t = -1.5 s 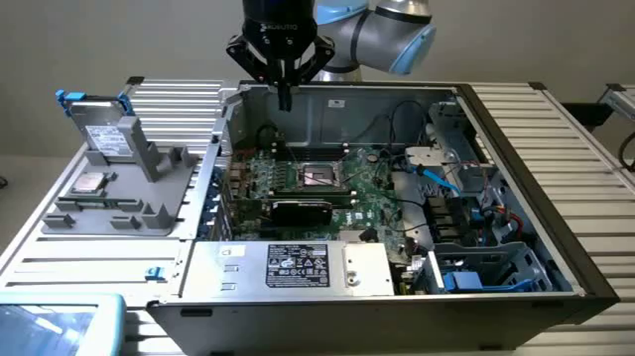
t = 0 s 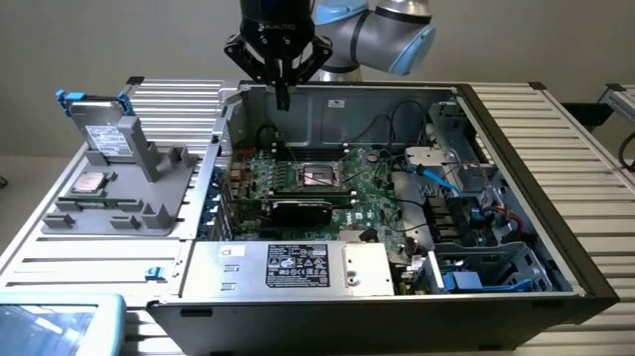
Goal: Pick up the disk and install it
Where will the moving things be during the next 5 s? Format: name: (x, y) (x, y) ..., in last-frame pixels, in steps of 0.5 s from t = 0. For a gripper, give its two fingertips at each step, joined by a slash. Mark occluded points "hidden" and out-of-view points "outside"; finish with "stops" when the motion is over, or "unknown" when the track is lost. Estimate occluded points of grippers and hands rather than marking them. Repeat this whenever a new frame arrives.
gripper: (283, 109)/(282, 109) (275, 108)/(275, 108) (264, 106)/(264, 106) (254, 106)/(253, 106) (243, 105)/(242, 105) (231, 104)/(231, 104) (221, 102)/(220, 102) (209, 101)/(209, 101) (198, 99)/(197, 99) (187, 97)/(186, 97) (175, 95)/(175, 95)

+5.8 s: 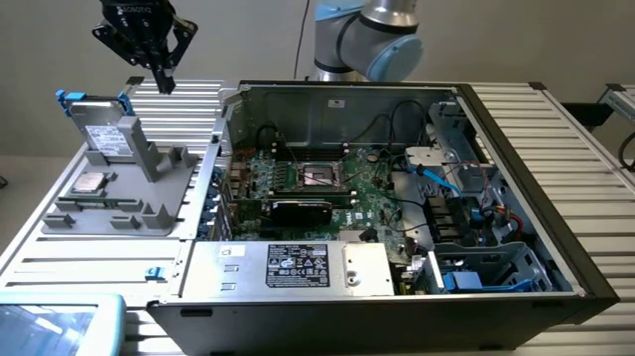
gripper: (169, 94)/(168, 94) (159, 93)/(159, 93) (148, 92)/(147, 92) (136, 90)/(136, 90) (124, 89)/(124, 89) (114, 88)/(113, 88) (113, 87)/(112, 87) (112, 85)/(112, 85) (109, 81)/(109, 81) (100, 79)/(99, 79) (88, 79)/(88, 79)

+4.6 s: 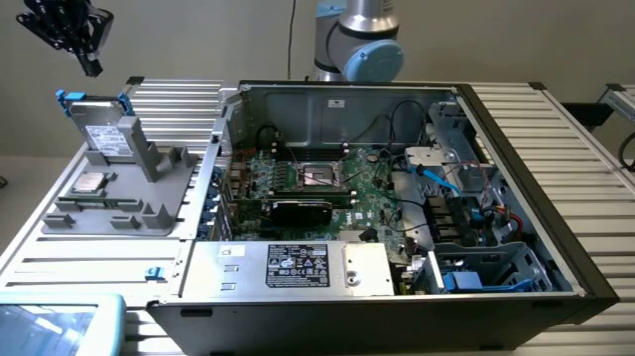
gripper: (97, 79)/(97, 79) (86, 79)/(85, 79) (72, 79)/(72, 79) (66, 80)/(66, 80) stops

